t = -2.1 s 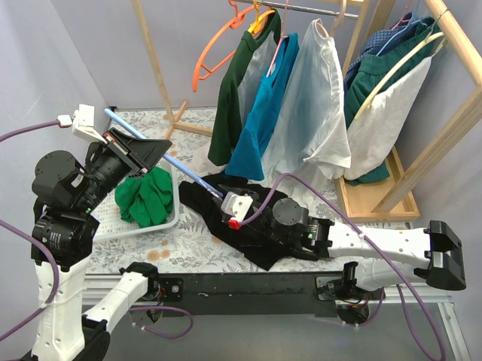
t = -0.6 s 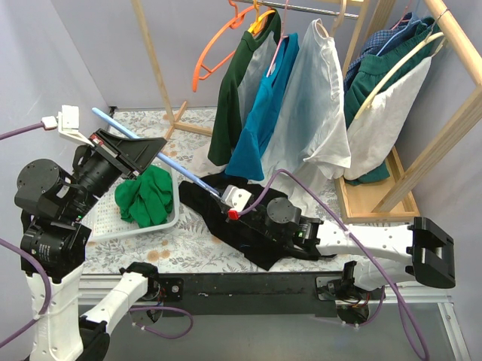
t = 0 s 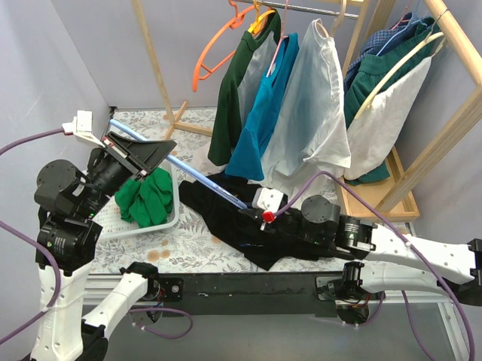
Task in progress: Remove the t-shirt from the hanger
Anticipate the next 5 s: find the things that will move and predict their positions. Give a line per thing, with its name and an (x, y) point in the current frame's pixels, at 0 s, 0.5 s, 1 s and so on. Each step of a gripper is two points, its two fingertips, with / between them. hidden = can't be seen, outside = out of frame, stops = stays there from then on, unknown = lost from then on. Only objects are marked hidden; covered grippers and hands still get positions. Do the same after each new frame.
light blue hanger: (179, 164) (209, 172) (240, 171) (245, 149) (272, 102) (318, 76) (315, 81) (305, 76) (303, 64) (305, 56) (304, 55)
robot's left gripper: (171, 141)/(173, 140) (186, 144)/(188, 140) (186, 139)/(200, 132) (145, 133)/(168, 125) (126, 137)/(152, 125) (126, 138)/(152, 126) (129, 139)/(155, 127) (133, 142)/(158, 131) (134, 144)/(159, 134) (136, 146)/(162, 136) (140, 148)/(166, 139)
robot's right gripper: (240, 206)/(240, 205) (266, 214)/(266, 213) (286, 201)/(287, 200) (300, 188)/(300, 187) (306, 152)/(306, 151) (337, 135)/(338, 134) (325, 138)/(326, 137) (298, 122)/(299, 122) (301, 94)/(303, 93) (300, 72)/(302, 72) (299, 68)/(301, 69)

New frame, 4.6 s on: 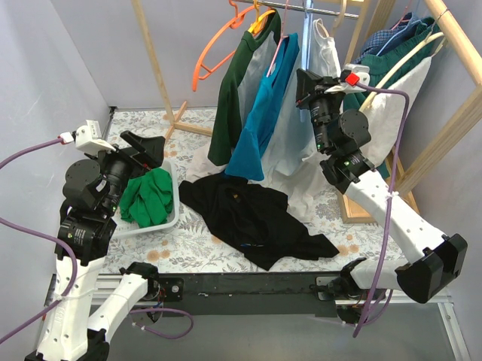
light blue hanger: (306, 54) (303, 56) (298, 60) (295, 60) stops
black t-shirt: (252, 220) (252, 220) (252, 220) (252, 220) (253, 219) (259, 215) (261, 216) (192, 174) (153, 149) (126, 135) (77, 132)
robot's left gripper: (137, 146)/(162, 136) (145, 150)/(171, 143) (180, 183)/(202, 180) (199, 210)/(219, 207) (207, 217)/(232, 213) (227, 199)/(230, 199) (218, 196)/(221, 196) (166, 140)/(169, 138) (118, 111)/(122, 109) (80, 94)/(82, 92) (25, 97)/(28, 94)
robot's right gripper: (303, 68)/(304, 68) (301, 68)/(302, 69) (294, 77)/(317, 80) (264, 122)/(291, 114) (292, 163)/(319, 153) (300, 182)/(325, 171) (297, 192)/(319, 180) (282, 208)/(304, 194) (270, 209)/(290, 193) (265, 205)/(285, 189) (256, 198)/(275, 181)

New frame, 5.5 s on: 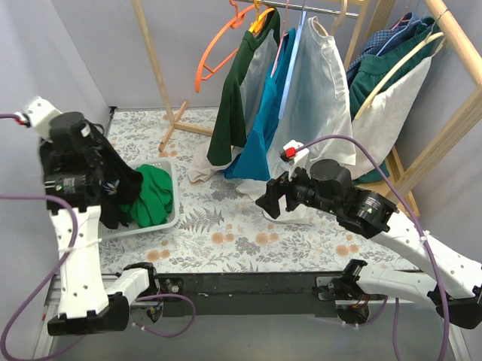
black t-shirt: (96, 174) (118, 187) (121, 192) stops
robot's left gripper: (74, 141)/(77, 138) (100, 175)/(102, 173) (102, 207)/(106, 198) (79, 187)/(94, 161) (96, 158)/(119, 138) (121, 146)/(145, 135) (123, 144)/(147, 133) stops
robot's right gripper: (256, 200)/(275, 184) (264, 203)/(282, 186) (268, 195)/(290, 179) (282, 160)/(310, 146) (291, 82)/(324, 75) (330, 63)/(360, 61) (323, 69)/(337, 69) (339, 51)/(351, 50) (336, 47)/(357, 46) (326, 68)/(339, 68) (330, 70)/(330, 70)

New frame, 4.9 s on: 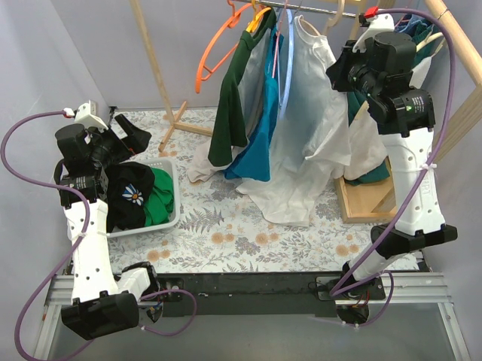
white t-shirt: (304, 132) (308, 143) (313, 153) (314, 167) (303, 189) (292, 210) (283, 220) (275, 221) stops
beige hanger: (320, 48) (324, 73) (327, 98) (322, 128) (291, 177) (267, 204) (256, 207) stops
robot's left gripper: (126, 144)/(150, 133) (126, 144)/(150, 133) (133, 141)/(157, 134) (159, 148)/(184, 151) (196, 160)/(214, 176) (214, 172)/(222, 199) (225, 183)/(225, 206) (240, 177)/(247, 199) (239, 176)/(248, 199) (237, 190)/(244, 210) (234, 197)/(237, 206)
robot's right gripper: (330, 71)/(330, 71) (343, 61)/(343, 61) (348, 99)/(348, 99) (339, 157)/(339, 157) (315, 201)/(315, 201) (301, 220)/(301, 220) (289, 211)/(289, 211) (284, 208)/(284, 208) (287, 212)/(287, 212) (289, 210)/(289, 210) (291, 210)/(291, 210)

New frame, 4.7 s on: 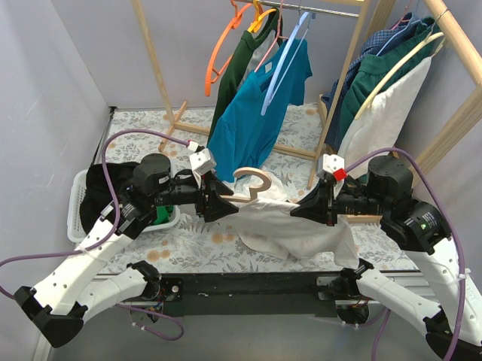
white t-shirt: (277, 221) (276, 221) (270, 226) (270, 226) (272, 225) (288, 219) (300, 217) (305, 217) stops
beige hanger: (255, 206) (254, 206) (256, 211) (256, 211) (258, 209) (275, 201) (290, 201) (299, 201) (300, 203) stops
robot's left gripper: (233, 194)/(239, 209) (233, 197)/(237, 206) (233, 200)/(236, 209) (234, 200)/(237, 209) (230, 196)/(236, 207) (198, 172)/(217, 190) (205, 192)/(222, 208) (215, 202)/(223, 208) (212, 194)/(222, 200) (206, 198)/(221, 208) (213, 200)/(223, 211)
robot's right gripper: (290, 210)/(290, 209) (290, 212)/(291, 208) (276, 204)/(279, 179) (253, 208)/(252, 191) (247, 193)/(247, 193) (268, 189)/(268, 189) (285, 188)/(285, 187) (292, 186)/(292, 185) (292, 197)/(292, 197) (295, 188)/(295, 187) (294, 191)/(294, 190)

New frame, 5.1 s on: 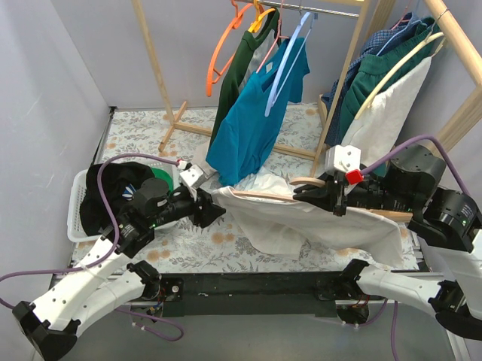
white t-shirt: (306, 219) (301, 220) (302, 221) (305, 222) (294, 223) (284, 226) (278, 225) (275, 224) (268, 224) (267, 218) (264, 217)
beige hanger: (303, 205) (305, 208) (310, 207) (304, 200) (282, 201) (267, 211) (255, 215) (249, 216) (231, 215) (205, 208) (194, 211)
robot's left gripper: (217, 199)/(225, 209) (205, 186)/(206, 187) (206, 186)/(208, 186) (221, 207)/(222, 208) (189, 190)/(210, 200) (212, 190)/(226, 209) (228, 205)/(233, 218) (231, 213)/(231, 215) (210, 213)/(212, 215) (185, 210)/(187, 212) (172, 212)/(174, 214)
robot's right gripper: (292, 194)/(292, 193) (298, 202)/(298, 201) (311, 197)/(311, 197) (298, 182)/(298, 181) (279, 187)/(279, 187) (256, 204)/(256, 203) (243, 204)/(243, 203) (243, 201)/(243, 196) (258, 207)/(263, 190) (279, 199)/(290, 186) (279, 197)/(290, 181)

